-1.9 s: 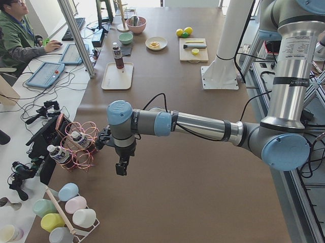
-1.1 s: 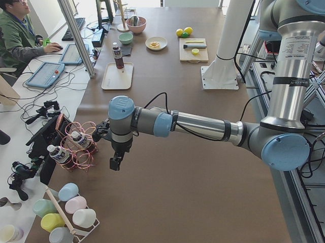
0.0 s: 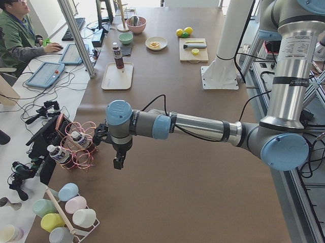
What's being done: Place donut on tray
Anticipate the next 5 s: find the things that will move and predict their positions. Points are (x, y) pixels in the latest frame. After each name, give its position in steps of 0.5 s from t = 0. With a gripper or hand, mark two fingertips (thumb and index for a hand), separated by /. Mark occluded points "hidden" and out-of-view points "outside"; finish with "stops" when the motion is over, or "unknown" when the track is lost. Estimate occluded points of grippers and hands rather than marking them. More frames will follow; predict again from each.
person's right hand: (57, 46)/(62, 47) (57, 46)/(62, 47) (57, 46)/(62, 47) (57, 46)/(62, 47) (57, 46)/(62, 47) (57, 45)/(62, 46) (56, 44)/(61, 45) (63, 30)/(67, 29) (67, 23)/(70, 22) stops
robot's left gripper: (121, 167)/(128, 150) (115, 154)/(122, 137) (109, 137)/(116, 121) (107, 126)/(114, 112) (112, 112)/(118, 99) (113, 110)/(119, 97) stops
robot's right gripper: (161, 8)/(160, 4) (159, 8)/(159, 4) (154, 6)/(153, 3) (150, 15)/(150, 12) (149, 25)/(150, 21) (150, 35)/(151, 32) (152, 40)/(154, 37) (155, 41)/(155, 38) stops

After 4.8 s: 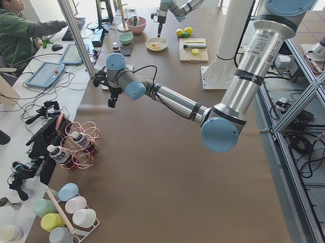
cream plate: (156, 45) (157, 45) (157, 45) (155, 45) (150, 46) (144, 47) (142, 53) (140, 60) (138, 65) stops
golden twisted donut: (154, 46) (155, 46) (155, 47) (153, 47) (147, 48) (141, 49) (139, 56) (137, 62) (136, 67) stops
person's right hand: (67, 24)/(70, 23) (63, 24)/(67, 24) (59, 24)/(64, 24) (57, 24)/(62, 25) outside outside outside outside outside outside outside
robot's left gripper: (113, 107)/(119, 95) (113, 107)/(119, 95) (113, 107)/(118, 94) (112, 106)/(118, 94) (113, 103)/(118, 90) (120, 92)/(122, 80) (135, 82)/(134, 70) (141, 77)/(140, 64) (144, 75)/(143, 65) (144, 74)/(143, 68) (144, 71)/(144, 70)
robot's right gripper: (157, 39)/(157, 38) (156, 42)/(157, 39) (156, 42)/(156, 42) (156, 40)/(156, 40) (152, 35)/(152, 35) (145, 42)/(145, 42) (142, 51)/(142, 50) (143, 55)/(143, 55) stops

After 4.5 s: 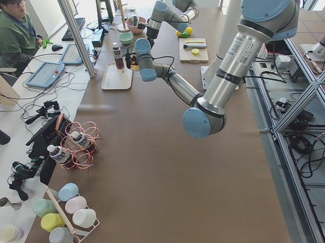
cream plate: (139, 64) (139, 64) (140, 64) (140, 64) (140, 64) (138, 64) (129, 69) (119, 73) (114, 75) stops
golden twisted donut: (137, 66) (137, 66) (138, 66) (138, 66) (138, 66) (136, 66) (127, 71) (118, 75) (113, 77) stops
person's left hand: (40, 42)/(42, 44) (37, 38)/(36, 41) (33, 33)/(30, 36) (22, 21)/(19, 20) (16, 16)/(13, 12) (15, 16)/(11, 12) (14, 15)/(11, 11) (13, 14)/(10, 10) (12, 14)/(9, 10) (12, 14)/(8, 12) (11, 12)/(8, 8)
robot's left gripper: (144, 74)/(143, 68) (144, 71)/(144, 70) (144, 73)/(144, 70) (144, 73)/(144, 71) (144, 72)/(144, 72) (143, 74)/(143, 73) (137, 78)/(137, 78) (128, 82)/(128, 82) (115, 85)/(115, 85) stops
robot's right gripper: (144, 56)/(144, 56) (144, 56)/(144, 56) (145, 55)/(145, 55) (145, 54)/(146, 54) (146, 54)/(146, 54) (145, 52)/(149, 51) (145, 46)/(150, 46) (146, 42)/(150, 41) (147, 39)/(151, 36) stops

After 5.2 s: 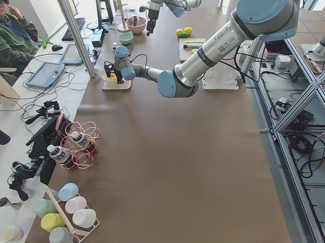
robot's left gripper: (118, 84)/(118, 84) (119, 85)/(117, 80) (119, 89)/(117, 78) (110, 100)/(110, 88) (95, 117)/(102, 103) (104, 148)/(110, 132) (120, 172)/(123, 154) (118, 171)/(121, 152) (121, 167)/(124, 148) (125, 168)/(127, 149) (128, 172)/(130, 153)
robot's right gripper: (147, 37)/(150, 35) (146, 37)/(150, 35) (144, 36)/(147, 33) (142, 27)/(144, 23) (149, 11)/(149, 6) outside outside outside outside stops

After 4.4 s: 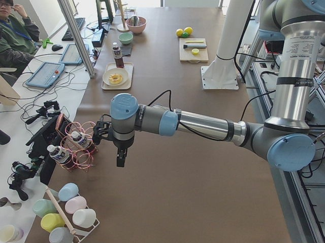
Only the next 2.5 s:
robot's left gripper: (123, 166)/(126, 147) (128, 171)/(130, 152) (130, 174)/(132, 155) stops

